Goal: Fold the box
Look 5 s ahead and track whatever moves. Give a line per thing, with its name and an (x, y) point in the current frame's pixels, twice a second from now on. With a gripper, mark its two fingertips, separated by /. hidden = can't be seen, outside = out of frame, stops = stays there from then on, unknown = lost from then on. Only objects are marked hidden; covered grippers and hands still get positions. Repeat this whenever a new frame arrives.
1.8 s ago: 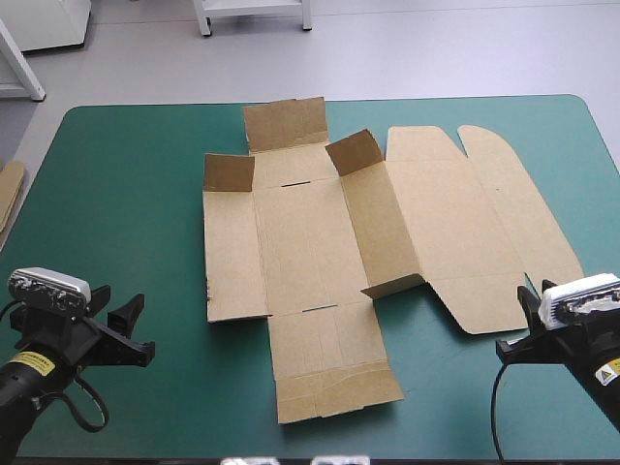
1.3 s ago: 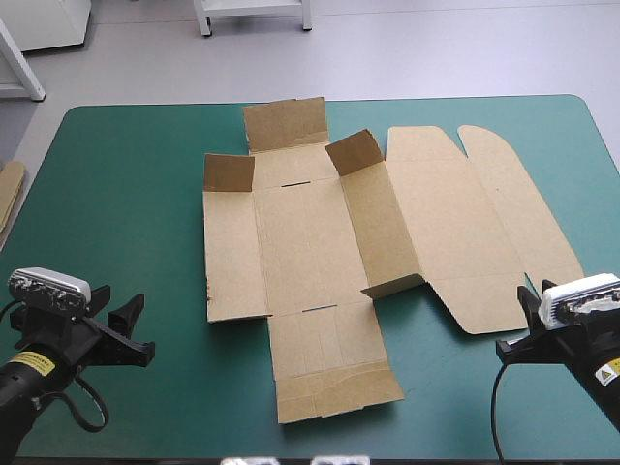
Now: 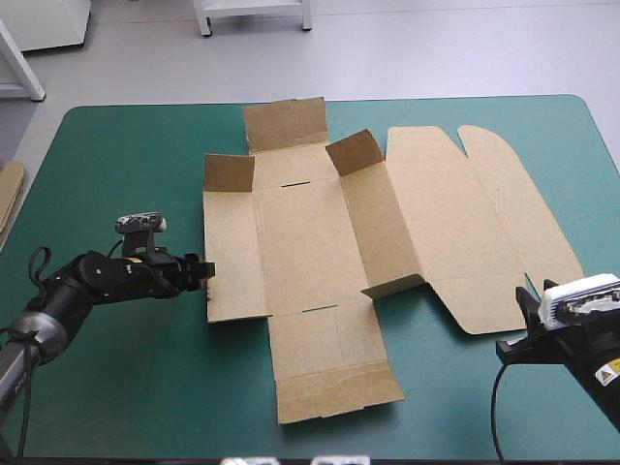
brown cardboard box: (376, 247) (376, 247) (377, 247) (379, 247) (387, 251) (369, 269) (315, 283) (303, 283) (330, 277) (353, 276) (360, 280)
left gripper: (213, 267)/(206, 280) (225, 265)/(216, 277) (232, 257)/(226, 266) (238, 248)/(236, 254) (244, 240)/(243, 245) (230, 217)/(227, 222) (226, 187)/(226, 192) (255, 159)/(257, 165) (298, 147)/(299, 154) (329, 155)/(329, 161) (342, 167)/(342, 174)
right gripper: (518, 289)/(546, 282) (518, 289)/(546, 282) (518, 288)/(546, 282) (518, 288)/(546, 281) (518, 288)/(546, 281) (517, 288)/(546, 281) (515, 287)/(543, 281) (515, 287)/(543, 280) (531, 288)/(554, 285) (536, 289)/(550, 289) (519, 277)/(526, 276)

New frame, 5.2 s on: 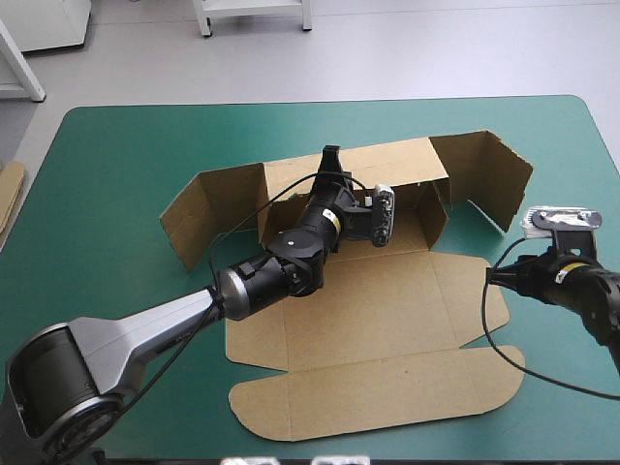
right gripper: (510, 267)/(515, 266) (488, 242)/(492, 240) (480, 194)/(484, 193) (472, 146)/(477, 145) (464, 108)/(468, 109) (455, 127)/(460, 128) (455, 141)/(460, 143) (454, 154)/(458, 156) (453, 183)/(456, 186) (449, 200)/(450, 205) (438, 205)/(443, 214)

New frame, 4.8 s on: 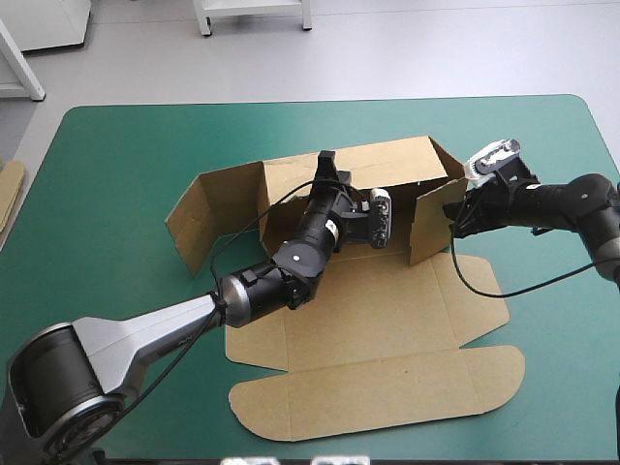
brown cardboard box: (353, 287) (352, 287) (352, 287) (350, 287) (355, 299) (382, 319) (380, 318) (377, 316) (380, 311) (395, 314) (395, 317)
left gripper: (345, 172)/(345, 179) (345, 172)/(345, 179) (345, 172)/(345, 179) (341, 170)/(341, 176) (353, 175)/(355, 184) (383, 173)/(395, 216) (236, 149)/(262, 168) (92, 134)/(130, 134) (66, 183)/(71, 186) (79, 211)/(84, 214) (86, 211)/(90, 214)
right gripper: (444, 206)/(446, 212) (429, 204)/(437, 217) (415, 201)/(428, 222) (426, 188)/(431, 204) (422, 191)/(429, 196) (418, 192)/(424, 195) (418, 192)/(424, 195) (419, 192)/(425, 195) (431, 190)/(436, 192) (459, 185)/(465, 185) (456, 192)/(462, 191)

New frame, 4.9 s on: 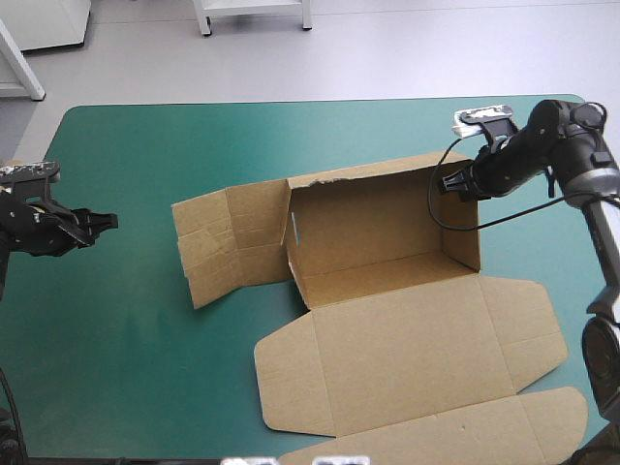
brown cardboard box: (395, 318) (396, 314) (394, 308) (387, 299) (387, 299) (387, 300) (387, 289) (387, 231) (376, 223) (389, 230) (404, 234)
left gripper: (85, 211)/(90, 214) (87, 212)/(92, 215) (89, 212)/(94, 215) (91, 211)/(95, 214) (93, 210)/(98, 213) (93, 210)/(98, 213) (98, 208)/(102, 212) (122, 209)/(124, 214) (174, 197)/(175, 202) (225, 177)/(225, 182) (262, 159)/(262, 164)
right gripper: (457, 194)/(463, 193) (446, 182)/(455, 182) (444, 173)/(458, 176) (449, 179)/(467, 187) (424, 193)/(442, 197) (426, 195)/(440, 196) (436, 185)/(443, 184) (472, 135)/(479, 135) (478, 119)/(485, 118) (481, 120)/(488, 119) (484, 121)/(491, 120)

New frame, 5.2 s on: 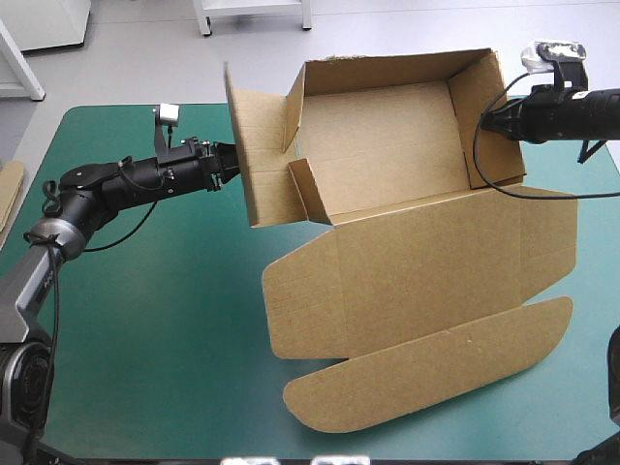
brown cardboard box: (408, 234) (415, 236) (400, 239) (371, 253) (351, 269) (339, 282) (343, 286) (346, 291) (342, 292) stops
left gripper: (273, 153)/(273, 158) (308, 134)/(308, 140) (305, 135)/(305, 141) (284, 160)/(283, 166) (267, 182)/(268, 186) (254, 198)/(258, 200) (254, 200)/(259, 202) (255, 203)/(261, 204) (257, 203)/(263, 205) (255, 202)/(261, 204) (242, 188)/(250, 191)
right gripper: (484, 121)/(491, 120) (485, 120)/(492, 119) (469, 126)/(475, 125) (431, 141)/(438, 140) (410, 159)/(416, 158) (397, 176)/(404, 175) (403, 183)/(409, 182) (408, 191)/(415, 190) (408, 200)/(415, 199) (408, 199)/(415, 198) (406, 190)/(418, 193)

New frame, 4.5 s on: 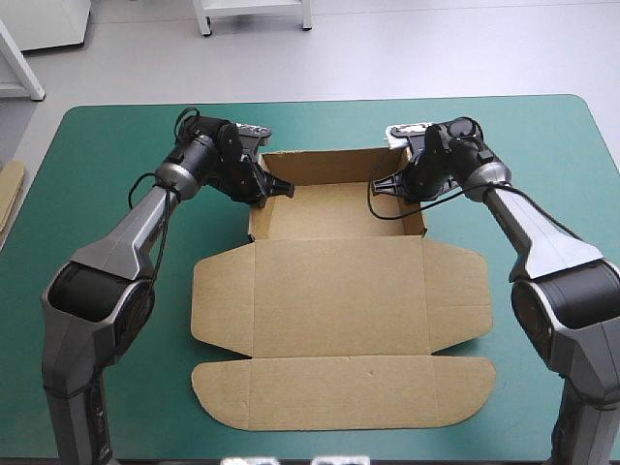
brown cardboard box: (342, 292) (341, 292) (339, 292) (338, 293) (339, 293) (343, 293) (393, 299) (484, 277) (526, 277) (533, 276) (533, 275)
left gripper: (257, 203)/(263, 205) (243, 190)/(251, 193) (229, 176)/(240, 180) (206, 180)/(221, 186) (154, 240)/(180, 251) (115, 271)/(153, 286) (92, 290)/(137, 307) (92, 290)/(137, 307) (92, 290)/(137, 307) (82, 290)/(127, 306) (58, 290)/(104, 303)
right gripper: (408, 200)/(415, 199) (406, 191)/(418, 193) (404, 182)/(422, 187) (403, 174)/(426, 183) (407, 175)/(429, 185) (408, 193)/(421, 196) (439, 199)/(447, 198) (541, 190)/(548, 189) (609, 206)/(610, 206) (614, 199)/(618, 201) (599, 174)/(618, 178)

